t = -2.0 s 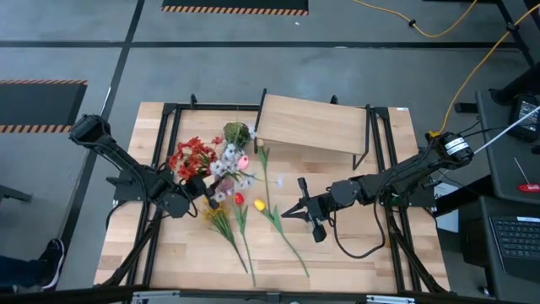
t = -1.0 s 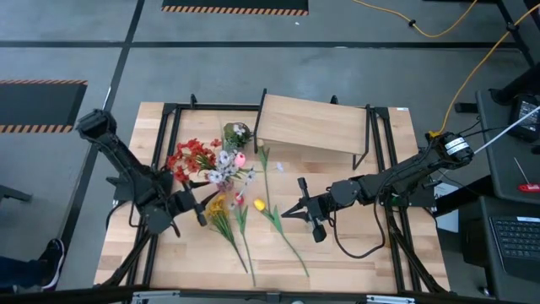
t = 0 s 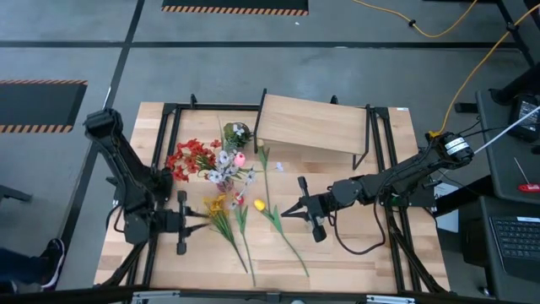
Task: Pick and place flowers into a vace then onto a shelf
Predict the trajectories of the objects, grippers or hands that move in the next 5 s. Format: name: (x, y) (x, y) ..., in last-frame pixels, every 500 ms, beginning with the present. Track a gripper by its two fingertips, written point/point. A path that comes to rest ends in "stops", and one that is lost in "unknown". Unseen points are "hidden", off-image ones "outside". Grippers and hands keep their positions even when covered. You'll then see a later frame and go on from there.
robot's left gripper: (212, 219)/(212, 224) (221, 238)/(221, 238) (221, 254)/(221, 254) (216, 260)/(216, 260) (213, 263)/(213, 263) (212, 263)/(212, 263) (212, 262)/(212, 262) (212, 262)/(212, 262) (212, 262)/(212, 262) (212, 262)/(212, 262) (206, 268)/(206, 268)
robot's right gripper: (281, 216)/(281, 216) (282, 216)/(282, 216) (263, 231)/(263, 231) (245, 244)/(245, 244) (237, 258)/(238, 258) (236, 261)/(237, 255) (231, 254)/(234, 246) (232, 250)/(235, 243) (231, 250)/(235, 243) (235, 244)/(235, 243) (241, 242)/(241, 242)

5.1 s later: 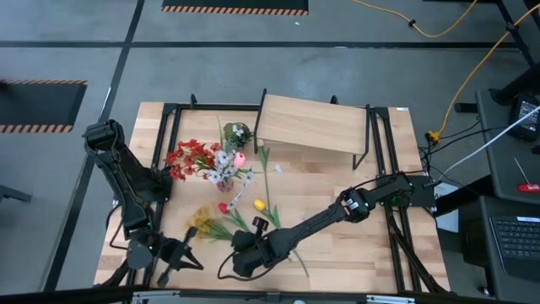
yellow flower bunch: (219, 231) (223, 234) (232, 233) (240, 237) (235, 247) (238, 245) (240, 243) (241, 244) (242, 248) (244, 244) (244, 236)
robot's left gripper: (203, 269)/(203, 269) (201, 271)/(201, 271) (197, 269)/(197, 269) (198, 264)/(198, 264) (198, 264)/(198, 264) (198, 264)/(198, 264) (198, 264)/(198, 264) (202, 253)/(201, 255) (222, 231)/(222, 239) (243, 226)/(240, 238) (257, 224)/(255, 235)
robot's right gripper: (241, 243)/(241, 243) (248, 245)/(248, 245) (261, 245)/(261, 245) (269, 250)/(269, 250) (264, 263)/(264, 263) (262, 261)/(262, 261) (264, 266)/(264, 266) (270, 247)/(270, 247) (265, 239)/(265, 239) (266, 236)/(266, 236) (267, 233)/(267, 233)

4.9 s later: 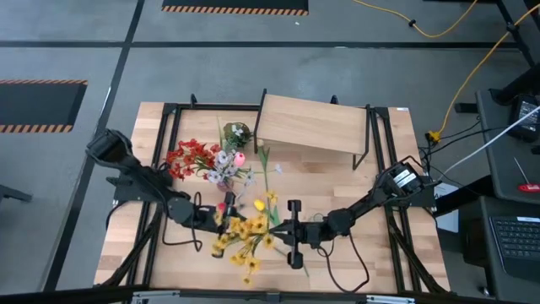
yellow flower bunch: (246, 236) (240, 235) (236, 235) (239, 241) (240, 239) (236, 229) (236, 248) (235, 280) (233, 292) stops
robot's left gripper: (255, 224)/(253, 235) (263, 228)/(260, 239) (268, 222)/(266, 232) (268, 226)/(265, 236) (269, 225)/(267, 233) (268, 228)/(268, 229) (265, 233)/(265, 233) (261, 229)/(261, 229) (247, 234)/(247, 234) (236, 250)/(236, 250) (234, 277)/(234, 277)
robot's right gripper: (268, 233)/(268, 233) (264, 229)/(264, 229) (263, 231)/(263, 231) (263, 231)/(263, 231) (261, 231)/(261, 231) (261, 231)/(261, 231) (263, 240)/(262, 235) (263, 241)/(264, 231) (268, 248)/(268, 238) (271, 243)/(272, 237) (277, 253)/(277, 252)

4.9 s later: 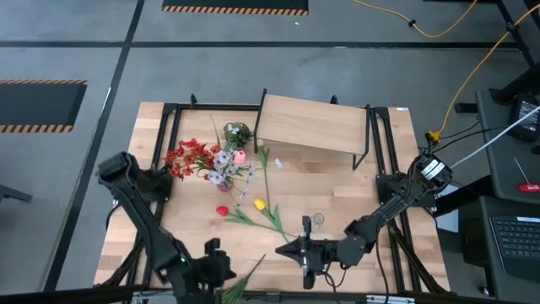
yellow flower bunch: (233, 292) (233, 292) (233, 292) (233, 292) (233, 292) (232, 292) (229, 289) (220, 278) (218, 262) (235, 235) (257, 219)
robot's left gripper: (237, 275)/(237, 275) (240, 291)/(240, 291) (240, 281)/(241, 282) (238, 277)/(242, 284) (236, 285)/(241, 293) (235, 284)/(240, 291) (233, 289)/(233, 290) (225, 272)/(225, 272) (231, 252)/(231, 252) (246, 232)/(246, 232) (264, 227)/(264, 227)
robot's right gripper: (276, 251)/(276, 251) (280, 254)/(280, 254) (282, 253)/(282, 253) (282, 254)/(282, 254) (282, 255)/(282, 253) (282, 255)/(281, 253) (282, 255)/(282, 254) (290, 259)/(290, 259) (289, 248)/(289, 248) (287, 245)/(287, 245) (301, 232)/(301, 232)

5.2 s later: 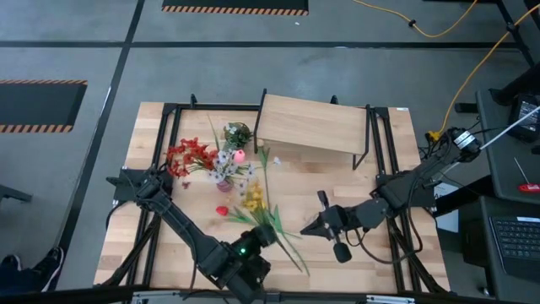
yellow flower bunch: (266, 217) (268, 212) (270, 206) (272, 203) (272, 203) (274, 201) (274, 201) (272, 202) (270, 202) (267, 202) (281, 208)
robot's left gripper: (272, 227)/(271, 227) (279, 221)/(278, 221) (285, 221)/(285, 221) (286, 218)/(286, 218) (286, 219)/(286, 219) (288, 214)/(287, 214) (289, 214)/(288, 214) (290, 217)/(289, 217) (289, 231)/(287, 230) (281, 264)/(279, 264) (263, 270)/(263, 270)
robot's right gripper: (301, 234)/(301, 234) (303, 239)/(301, 233) (295, 238)/(293, 226) (290, 239)/(288, 228) (288, 233)/(286, 222) (289, 237)/(286, 226) (288, 236)/(286, 226) (286, 229)/(285, 225) (286, 229)/(286, 228) (283, 220)/(283, 219) (289, 215)/(289, 214)

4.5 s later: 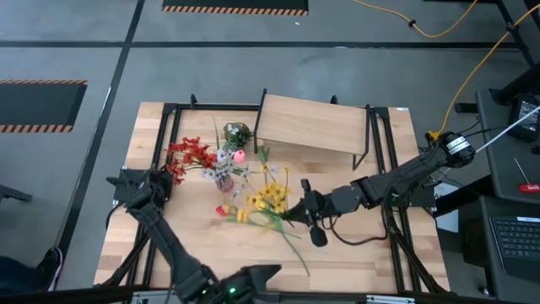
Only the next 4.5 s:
yellow flower bunch: (267, 202) (281, 208) (294, 215) (308, 221) (314, 213) (319, 205) (324, 199) stops
robot's left gripper: (281, 264)/(279, 264) (263, 270)/(263, 270) (254, 265)/(254, 265) (262, 287)/(262, 287) (269, 289)/(269, 290) (264, 269)/(264, 269) (268, 262)/(268, 262) stops
robot's right gripper: (283, 220)/(283, 219) (289, 215)/(289, 214) (303, 217)/(303, 216) (309, 226)/(309, 225) (318, 223)/(318, 222) (319, 214)/(319, 213) (322, 210)/(323, 209) (323, 208)/(323, 208) (324, 209)/(324, 206) (324, 214)/(326, 204)

